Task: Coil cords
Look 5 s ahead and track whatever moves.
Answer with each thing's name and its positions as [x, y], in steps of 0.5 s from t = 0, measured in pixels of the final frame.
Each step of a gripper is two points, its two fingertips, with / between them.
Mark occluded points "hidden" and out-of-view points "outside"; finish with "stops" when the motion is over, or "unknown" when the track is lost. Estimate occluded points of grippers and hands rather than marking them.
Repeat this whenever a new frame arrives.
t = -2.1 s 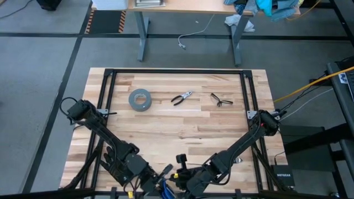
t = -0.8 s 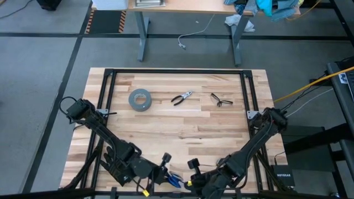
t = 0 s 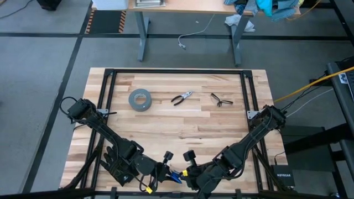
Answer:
black spool of blue wire: [175, 177] [176, 175] [176, 174] [176, 174] [176, 174] [176, 172] [176, 165] [180, 164] [183, 146] [180, 135] [180, 136]
robot's left gripper: [175, 182]/[175, 182] [175, 181]/[175, 181] [175, 182]/[175, 182] [176, 181]/[176, 181] [176, 180]/[176, 180] [177, 176]/[177, 176] [178, 169]/[177, 174] [175, 160]/[174, 167] [165, 164]/[165, 172] [162, 164]/[162, 171] [163, 159]/[164, 167]
robot's right gripper: [180, 175]/[180, 175] [179, 173]/[178, 170] [178, 169]/[178, 165] [180, 173]/[179, 169] [179, 171]/[179, 169] [179, 169]/[179, 169] [181, 162]/[181, 162] [183, 159]/[183, 159] [186, 146]/[186, 146] [185, 135]/[185, 135] [185, 138]/[185, 138]

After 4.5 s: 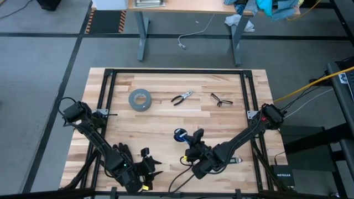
black spool of blue wire: [180, 135] [180, 136] [179, 135] [176, 133] [170, 137] stops
robot's left gripper: [162, 164]/[162, 171] [163, 159]/[164, 167] [162, 159]/[163, 167] [160, 158]/[161, 164] [160, 158]/[162, 165] [160, 157]/[161, 164] [159, 156]/[161, 163] [160, 154]/[160, 156] [162, 144]/[162, 144] [173, 147]/[173, 147] [175, 134]/[175, 134]
robot's right gripper: [185, 135]/[185, 135] [185, 138]/[185, 138] [183, 135]/[183, 135] [180, 135]/[180, 135] [181, 137]/[179, 134] [186, 141]/[183, 133] [196, 151]/[195, 139] [209, 151]/[208, 149] [215, 145]/[215, 145] [223, 134]/[223, 134] [223, 135]/[223, 135]

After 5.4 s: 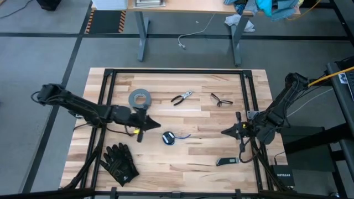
robot's left gripper: [162, 127]/[162, 127] [154, 124]/[154, 125] [152, 129]/[152, 129] [147, 128]/[147, 128] [142, 125]/[142, 125] [139, 122]/[139, 122] [139, 123]/[139, 123] [140, 121]/[140, 121] [138, 121]/[138, 121] [138, 118]/[137, 118] [138, 117]/[138, 117]
robot's right gripper: [221, 133]/[221, 133] [219, 137]/[219, 137] [220, 139]/[220, 139] [220, 140]/[220, 140] [223, 141]/[223, 141] [223, 132]/[223, 132] [219, 122]/[219, 122] [217, 118]/[217, 118] stops

